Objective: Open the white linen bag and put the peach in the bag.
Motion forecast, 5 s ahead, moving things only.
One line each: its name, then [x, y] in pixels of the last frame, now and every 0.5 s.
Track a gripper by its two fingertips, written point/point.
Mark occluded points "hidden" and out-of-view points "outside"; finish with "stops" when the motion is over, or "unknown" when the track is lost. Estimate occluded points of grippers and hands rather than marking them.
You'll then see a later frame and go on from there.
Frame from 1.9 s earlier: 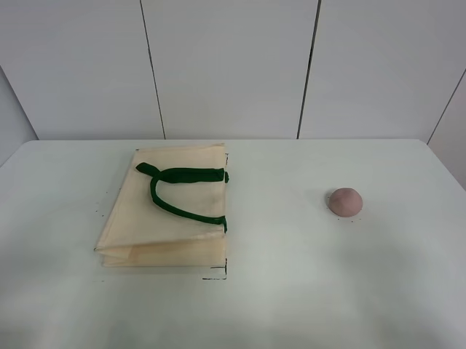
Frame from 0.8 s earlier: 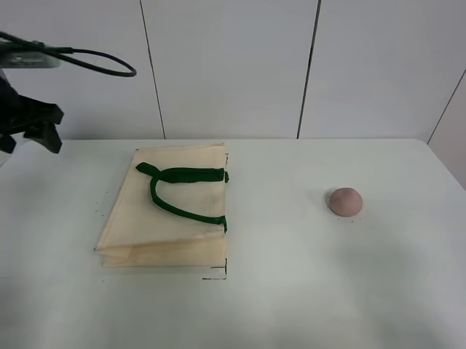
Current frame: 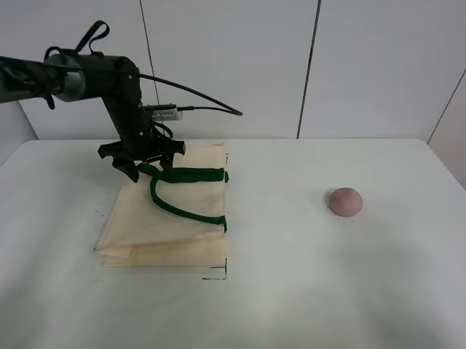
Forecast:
cream linen bag with green handles: [167, 207] [167, 207] [167, 207] [164, 201] [160, 183] [169, 178] [172, 179] stops
pink peach: [345, 202] [345, 202] [345, 202] [345, 202] [345, 202] [345, 202] [345, 202] [345, 202] [344, 202] [323, 128] [258, 105]
left gripper: [136, 182]/[168, 174] [139, 199]/[171, 197] [150, 198]/[158, 197] [144, 123]/[149, 123] [127, 57]/[132, 58] [123, 49]/[128, 49] [123, 52]/[129, 53] stops
right gripper: outside outside outside outside outside outside [330, 174]/[374, 170] [327, 193]/[369, 188] [337, 203]/[351, 199] [319, 131]/[326, 127] [253, 110]/[260, 106]

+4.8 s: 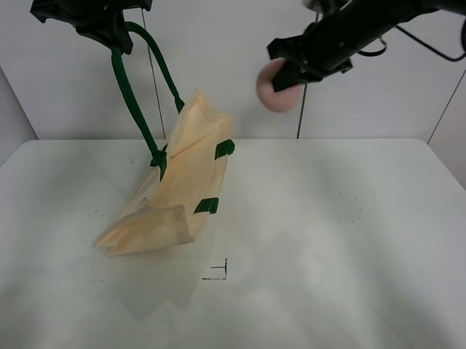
cream linen bag with green handles: [173, 180] [173, 181] [173, 182] [173, 183] [173, 183] [173, 183] [173, 183] [173, 183] [173, 183] [175, 193] [177, 204]
pink peach: [279, 86] [213, 147] [183, 184] [182, 194] [182, 193] [182, 193] [182, 193] [182, 193] [182, 193] [185, 195] hidden
left gripper: [124, 53]/[130, 54] [124, 53]/[130, 54] [125, 53]/[131, 54] [125, 54]/[131, 55] [125, 54]/[131, 55] [125, 54]/[131, 55] [125, 54]/[131, 55] [125, 54]/[131, 55] [125, 54]/[131, 55] [140, 75]/[145, 76] [159, 127]/[176, 126]
right gripper: [275, 91]/[282, 87] [207, 150]/[214, 147] [194, 167]/[218, 160] [250, 149]/[292, 141] [318, 139]/[361, 135] [348, 138]/[396, 135] [402, 178]/[454, 177] outside outside outside outside

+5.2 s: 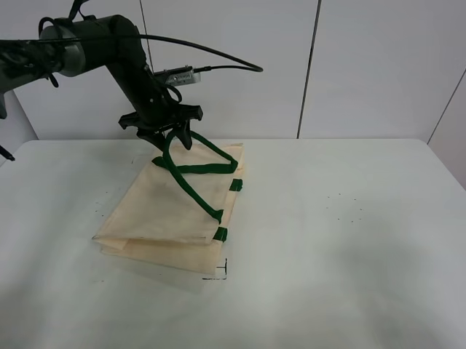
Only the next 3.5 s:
left gripper: [165, 151]/[189, 149] [130, 148]/[159, 151] [65, 149]/[97, 148] [54, 150]/[89, 148] [4, 193]/[32, 191] outside outside outside

